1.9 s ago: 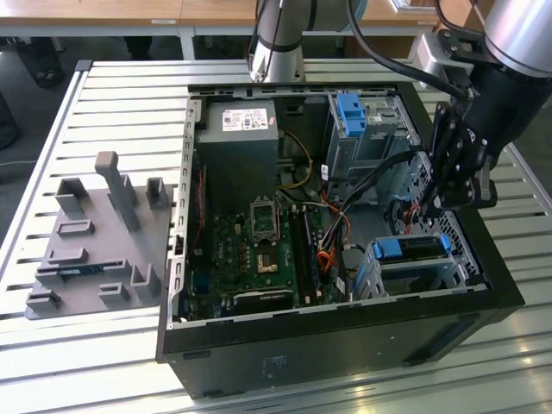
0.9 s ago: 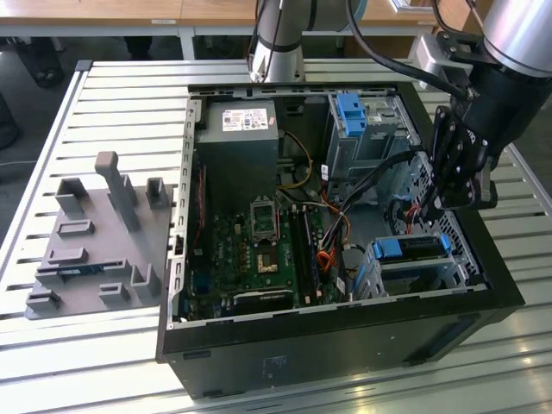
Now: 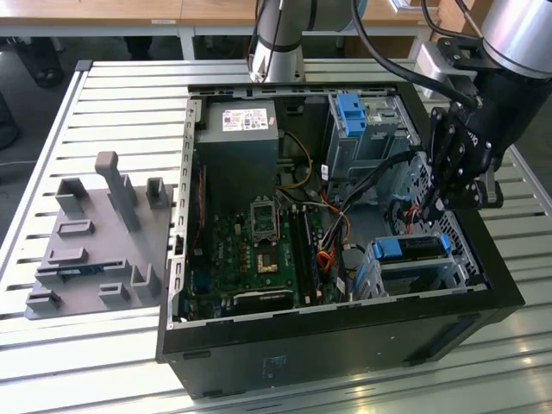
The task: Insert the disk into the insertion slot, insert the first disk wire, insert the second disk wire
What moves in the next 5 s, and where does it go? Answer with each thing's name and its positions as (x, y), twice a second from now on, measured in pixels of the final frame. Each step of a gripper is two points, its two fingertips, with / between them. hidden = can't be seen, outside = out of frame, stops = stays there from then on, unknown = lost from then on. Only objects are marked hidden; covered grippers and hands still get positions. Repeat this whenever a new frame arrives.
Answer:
black power connector with red and orange wires: (419, 222) (420, 223) (420, 224) (420, 226) (420, 228) (420, 230) (419, 233) (419, 235) (419, 238) stops
gripper: (436, 204)/(439, 208) (436, 205)/(439, 209) (438, 206)/(440, 210) (437, 207)/(440, 211) (438, 211)/(440, 215) (437, 212)/(440, 216) (437, 215)/(440, 219) (435, 216)/(438, 220) (435, 220)/(438, 224) stops

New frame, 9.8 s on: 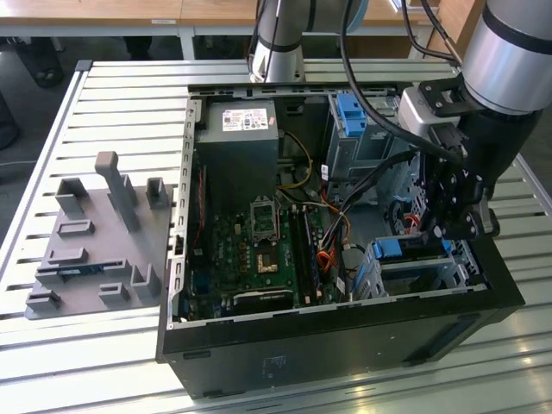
gripper: (435, 223)/(441, 231) (437, 219)/(443, 228) (439, 221)/(440, 223) (440, 221)/(440, 222) (440, 221)/(440, 221) (440, 220)/(440, 221) (441, 218)/(442, 218) (443, 214)/(443, 214) (438, 215)/(438, 215) (432, 214)/(432, 214) (429, 209)/(429, 210)

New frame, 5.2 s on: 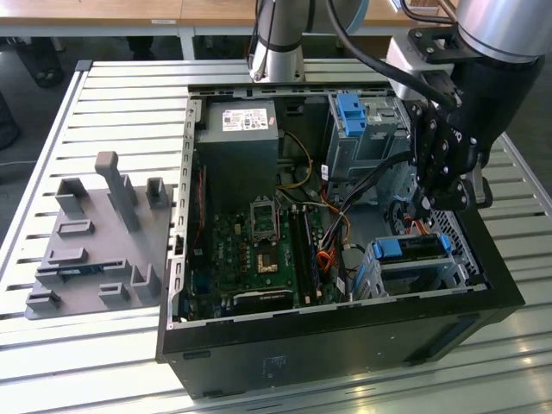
gripper: (424, 209)/(424, 210) (418, 206)/(418, 207) (413, 200)/(413, 201) (410, 200)/(410, 200) (406, 197)/(409, 202) (404, 196)/(410, 205) (403, 198)/(409, 208) (403, 201)/(409, 210) (404, 205)/(408, 210) (404, 205)/(406, 208) (399, 199)/(401, 202)

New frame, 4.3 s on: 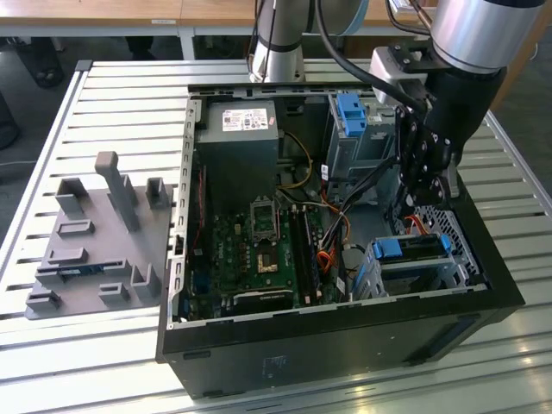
gripper: (405, 207)/(407, 210) (400, 200)/(402, 203) (400, 200)/(402, 204) (402, 206)/(404, 209) (404, 209)/(405, 213) (401, 205)/(403, 209) (405, 212)/(407, 215) (408, 217)/(410, 220) (410, 220)/(412, 223) (412, 223)/(414, 226) (414, 225)/(416, 229)

